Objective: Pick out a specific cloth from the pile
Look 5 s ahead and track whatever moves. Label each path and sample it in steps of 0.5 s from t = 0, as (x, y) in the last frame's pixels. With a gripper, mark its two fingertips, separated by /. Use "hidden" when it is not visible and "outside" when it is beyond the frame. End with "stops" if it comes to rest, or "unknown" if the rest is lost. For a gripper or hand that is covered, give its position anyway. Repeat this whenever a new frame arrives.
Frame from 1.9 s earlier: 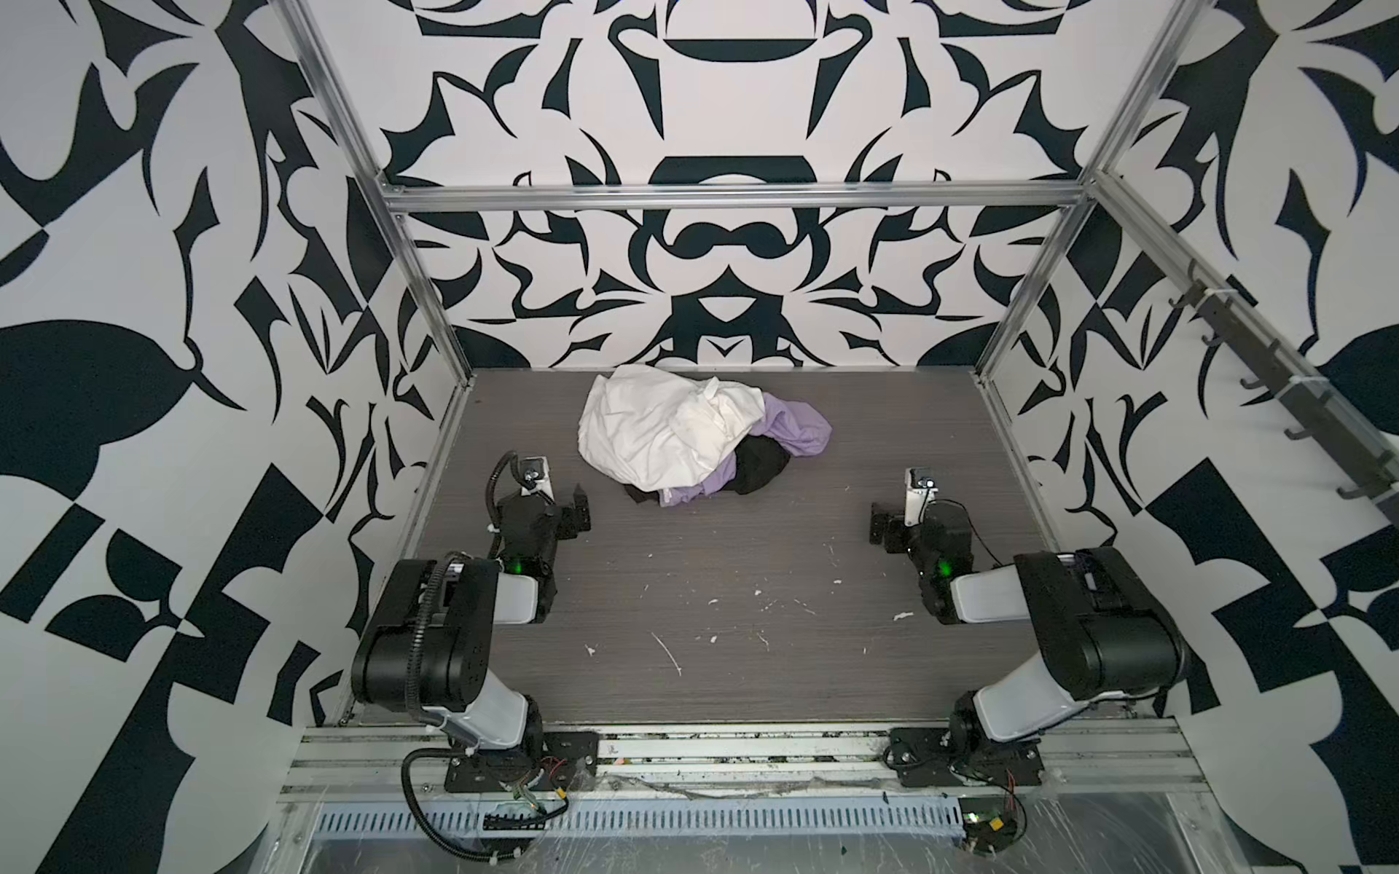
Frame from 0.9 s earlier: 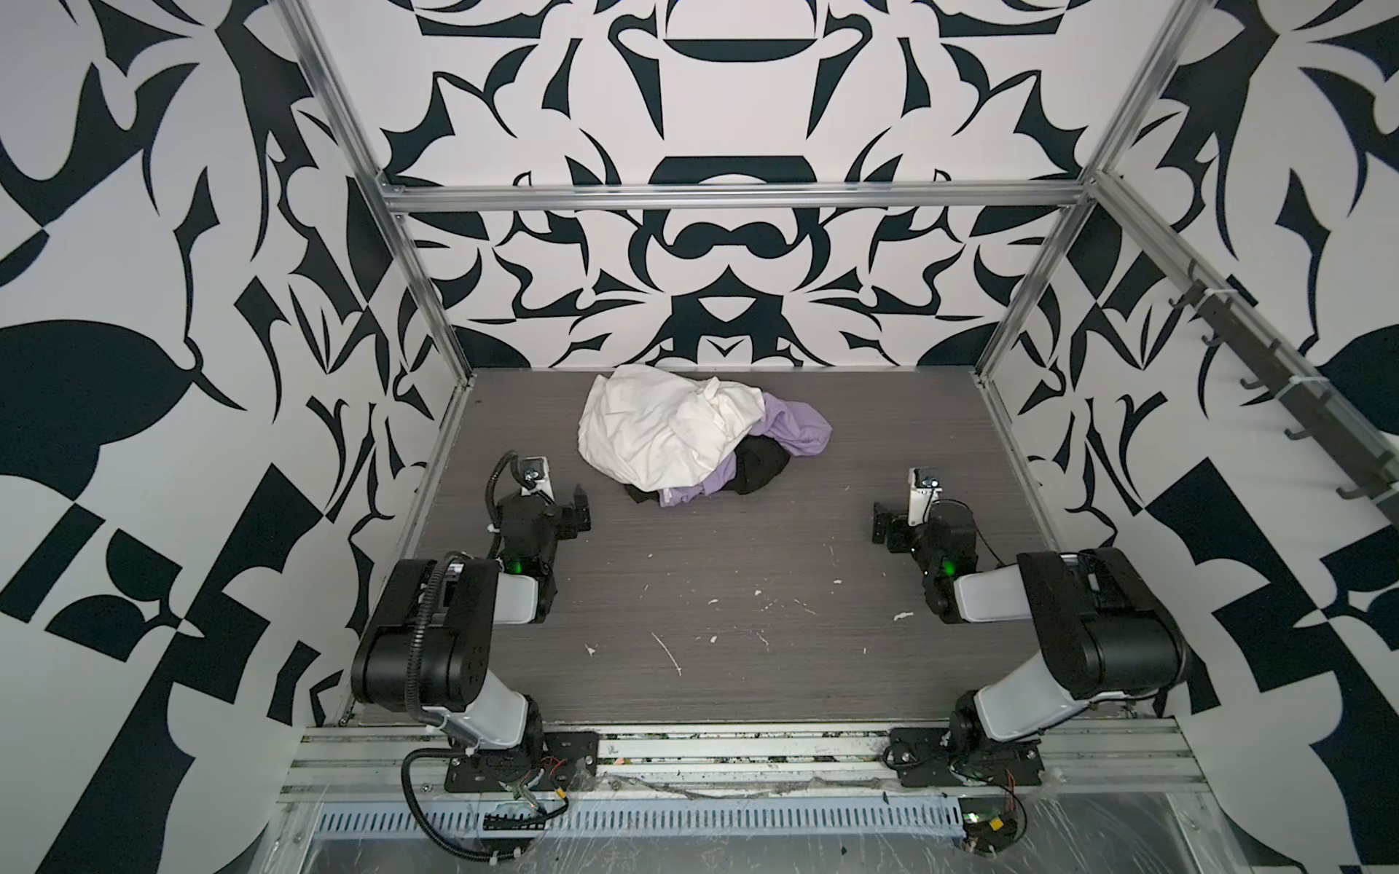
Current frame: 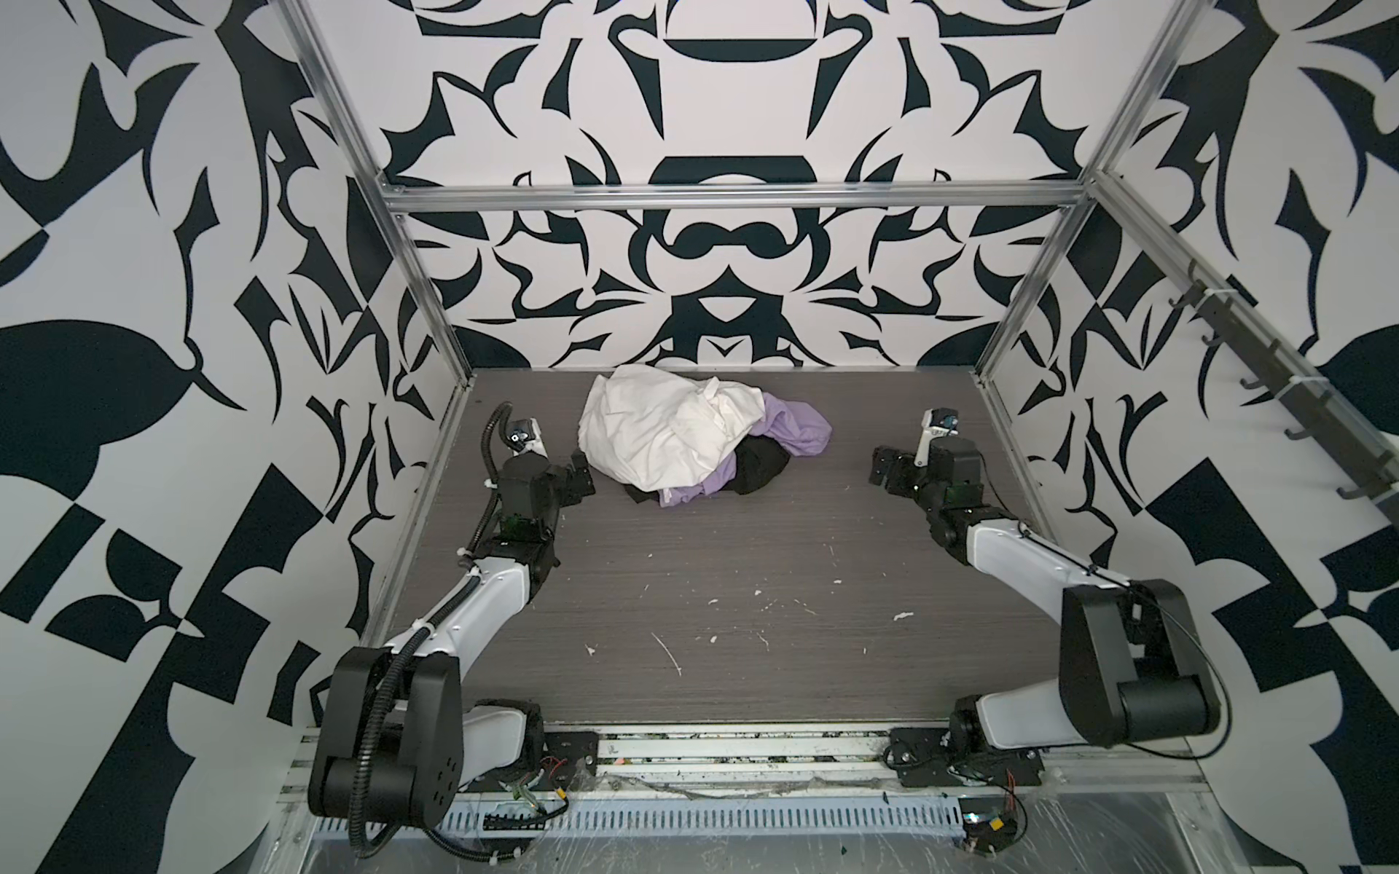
robot's left gripper: (522, 464)/(578, 452) (605, 457)/(656, 453) (640, 454)/(687, 452) (668, 461)/(712, 459) (669, 457)/(714, 454) (669, 457)/(714, 454) (670, 453)/(715, 451) (669, 450)/(715, 448) (669, 441)/(715, 440) (674, 429)/(720, 429) (677, 421)/(723, 423)
robot's right gripper: (876, 453)/(927, 464) (834, 453)/(869, 470) (794, 442)/(826, 450) (783, 410)/(814, 416) (765, 405)/(789, 410) (768, 404)/(776, 406) (769, 409)/(770, 410) (766, 389)/(767, 389) (759, 379)/(760, 379) (756, 364)/(756, 364) (752, 357)/(753, 357)

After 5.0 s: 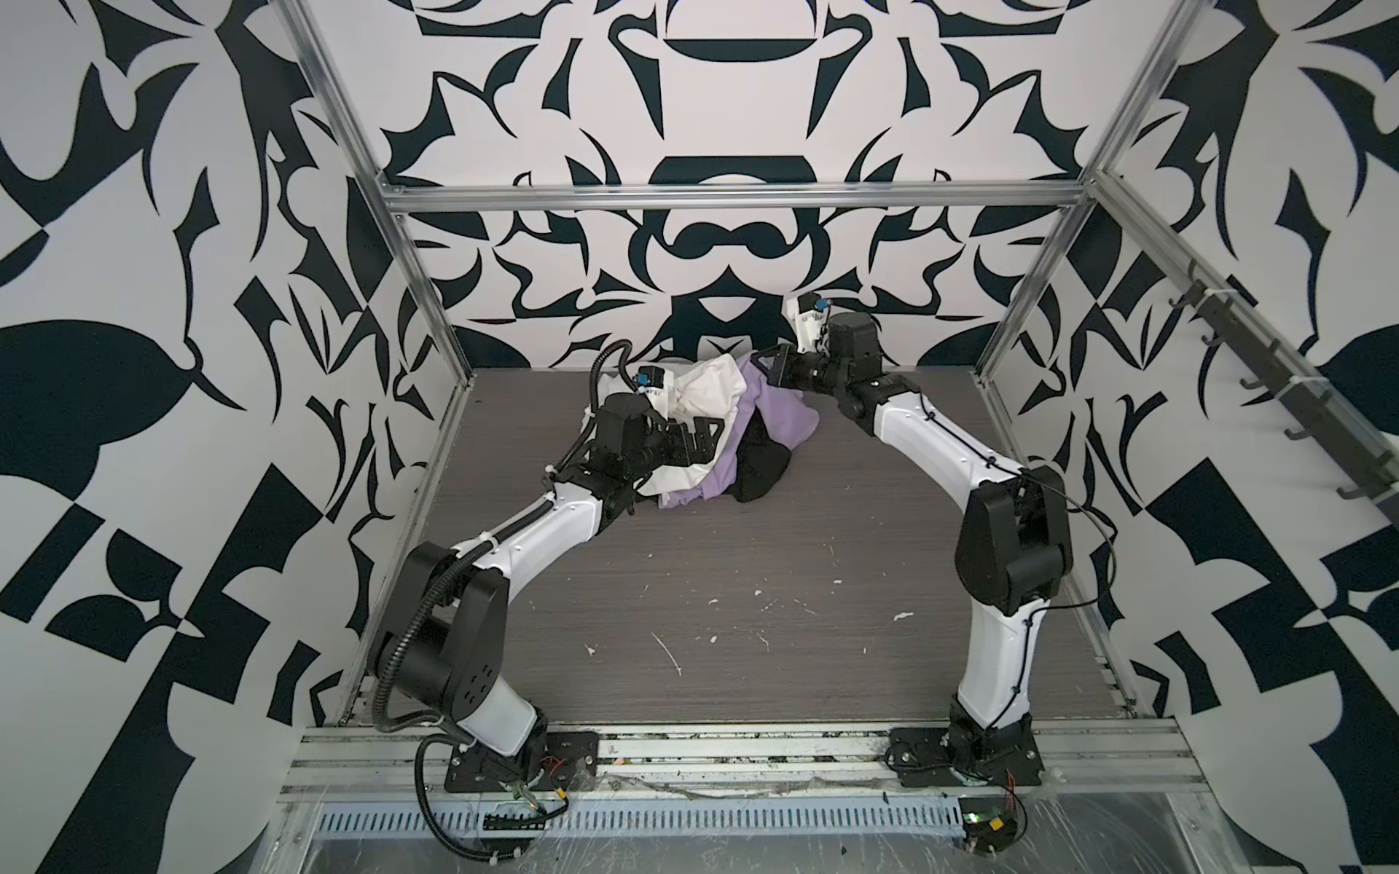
purple cloth: (741, 424) (741, 417) (741, 406) (741, 397) (739, 380) (742, 357) (748, 343) (761, 315) (787, 314) (774, 302) (784, 327)
robot's left gripper: (677, 421)/(723, 423) (673, 412)/(720, 415) (671, 412)/(718, 414) (670, 412)/(718, 414) (670, 414)/(717, 416) (669, 411)/(716, 414) (668, 411)/(716, 414) (668, 408)/(715, 411) (667, 408)/(715, 411) (670, 404)/(718, 410) (696, 385)/(745, 404)
robot's right gripper: (752, 357)/(753, 357) (749, 340)/(750, 341) (751, 323)/(752, 323) (754, 313)/(755, 313) (762, 286)/(763, 286) (767, 258)/(769, 258) (774, 233)/(776, 232) (787, 194)/(788, 194) (792, 164)/(794, 163) (802, 158)/(804, 157) (798, 170)/(799, 169)

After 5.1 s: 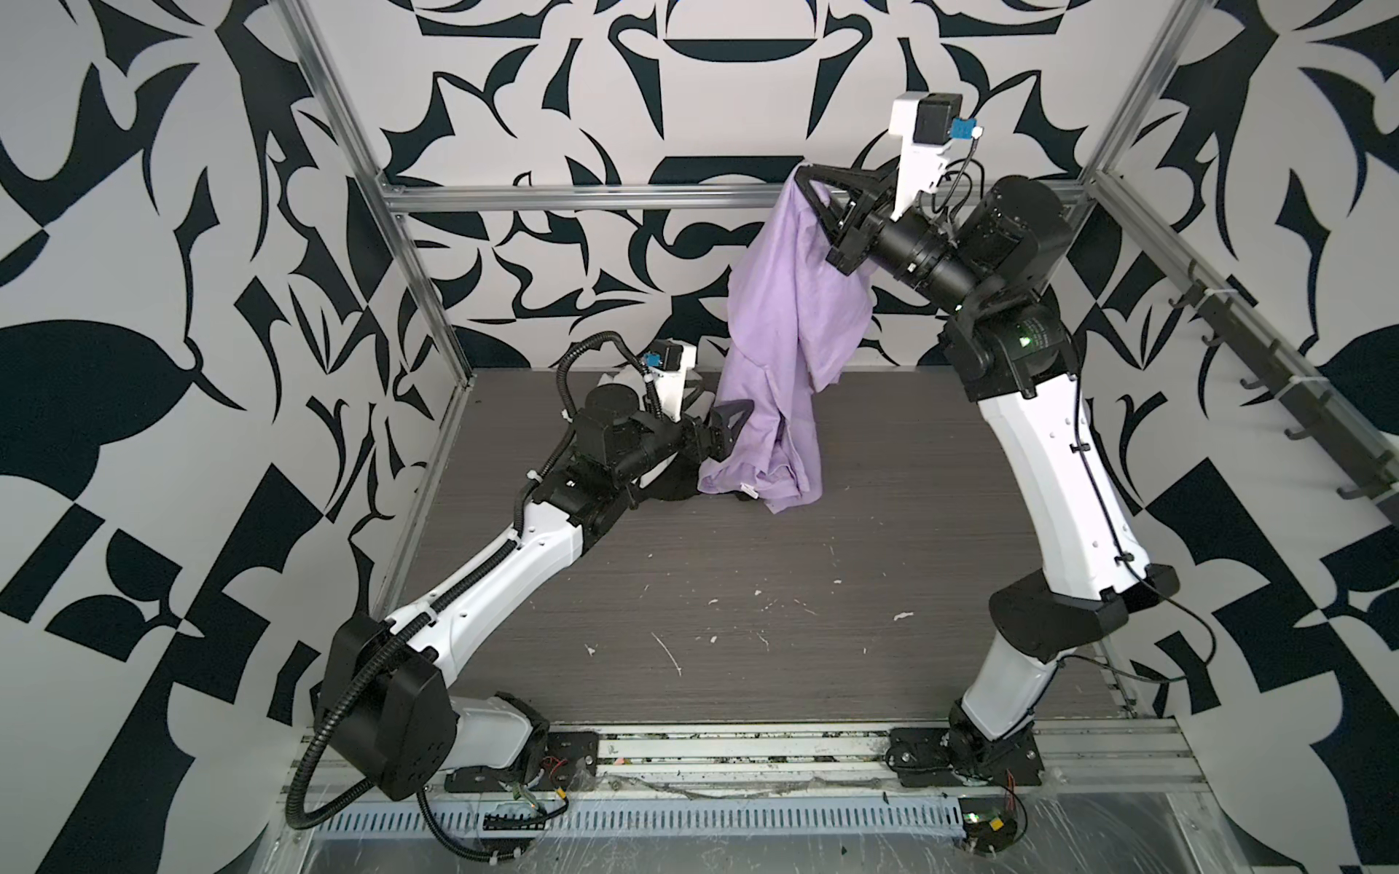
purple cloth: (787, 334) (765, 328) (767, 333) (766, 361) (767, 424) (734, 507) (743, 540) (756, 553) (762, 568) (756, 581) (741, 601)
robot's left gripper: (705, 383)/(751, 404) (728, 387)/(744, 396) (733, 390)/(735, 391) (733, 397)/(735, 398) (737, 448)/(738, 450) (710, 503)/(712, 504) (715, 541)/(717, 542) (727, 557)/(729, 558) (711, 570)/(733, 581) (687, 566)/(716, 580) (661, 564)/(692, 574)
robot's right gripper: (796, 172)/(797, 171) (790, 178)/(791, 177) (788, 181)/(790, 180) (789, 199)/(790, 198) (788, 280)/(789, 278) (786, 390)/(787, 389) (788, 435)/(790, 434) (794, 449)/(795, 449) (796, 466)/(798, 465) (763, 488)/(765, 487) (728, 520)/(729, 520)

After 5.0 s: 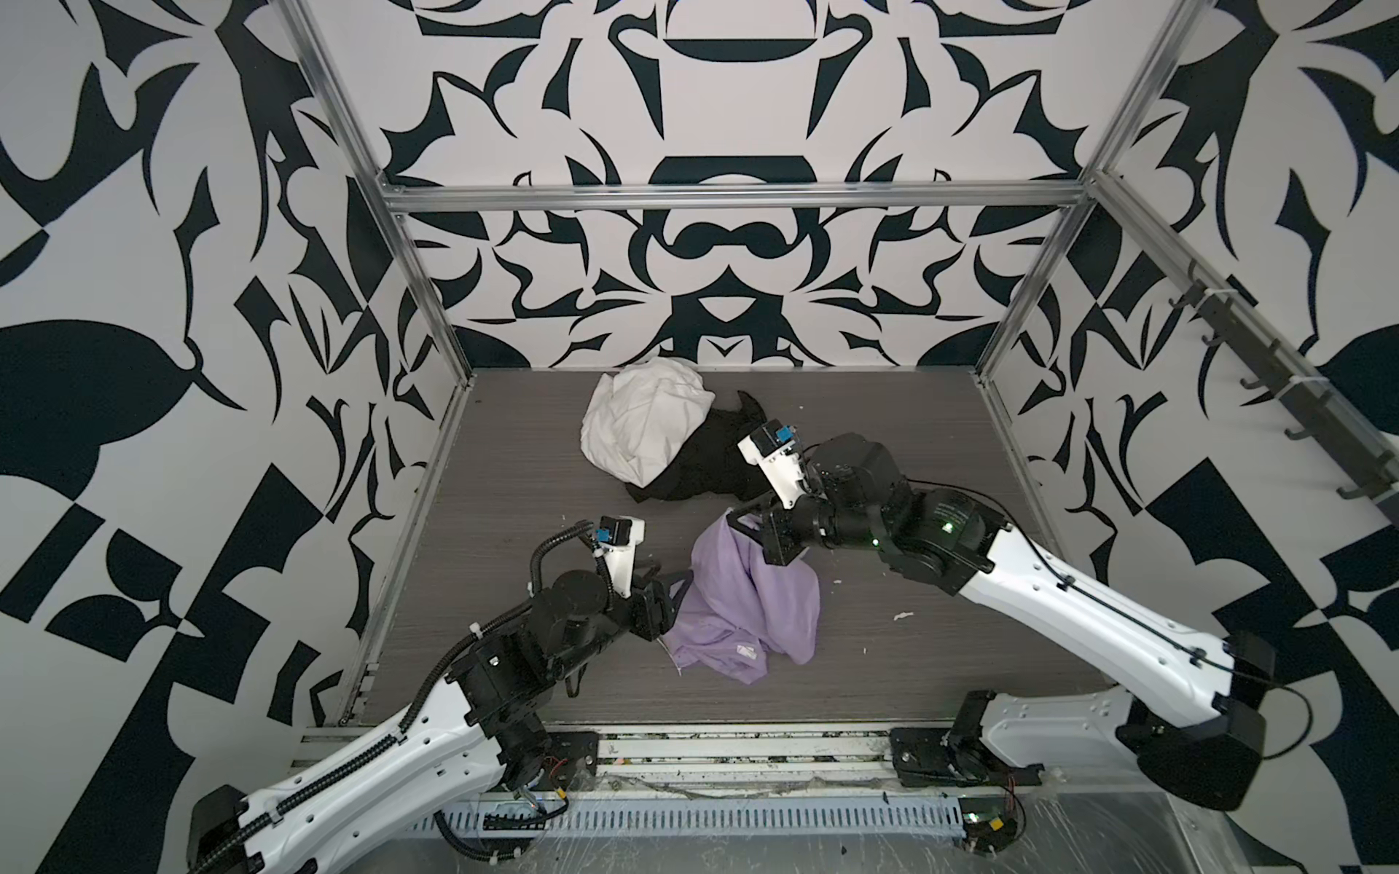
robot's left gripper: (661, 564)/(692, 574) (621, 572)/(657, 575) (605, 568)/(641, 567) (619, 567)/(656, 568) (632, 565)/(668, 567) (635, 563)/(671, 566) (641, 566)/(678, 569) (660, 565)/(699, 564) (667, 580)/(703, 578) (655, 586)/(692, 580) (677, 592)/(704, 589)
robot's right gripper: (728, 520)/(729, 520) (673, 576)/(674, 574) (669, 591)/(670, 590) (706, 594)/(707, 593) (731, 603)/(732, 601) (737, 616)/(742, 611) (732, 620)/(747, 607) (733, 621)/(763, 596) (732, 633)/(765, 610) (735, 633)/(767, 613) (743, 626)/(774, 609)

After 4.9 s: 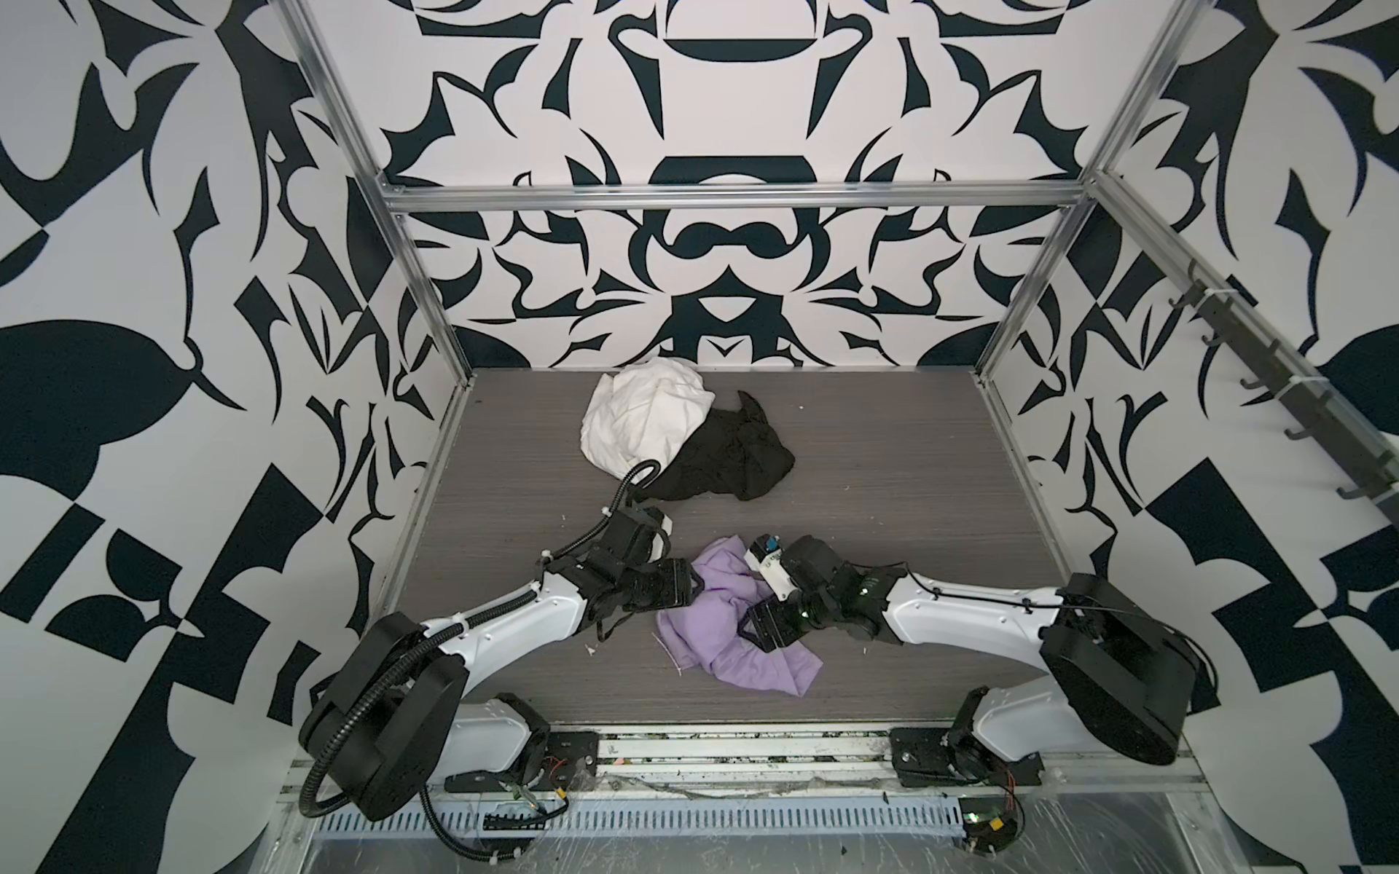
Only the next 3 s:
robot's left gripper: (676, 591)/(704, 587) (692, 613)/(716, 612) (695, 650)/(722, 651) (672, 632)/(712, 637) (591, 544)/(653, 547) (530, 521)/(584, 524) (535, 504)/(578, 504)
robot's right gripper: (740, 629)/(771, 611) (753, 621)/(784, 604) (755, 622)/(786, 604) (768, 605)/(805, 581) (821, 544)/(871, 514) (881, 512)/(937, 503) (881, 511)/(937, 509)

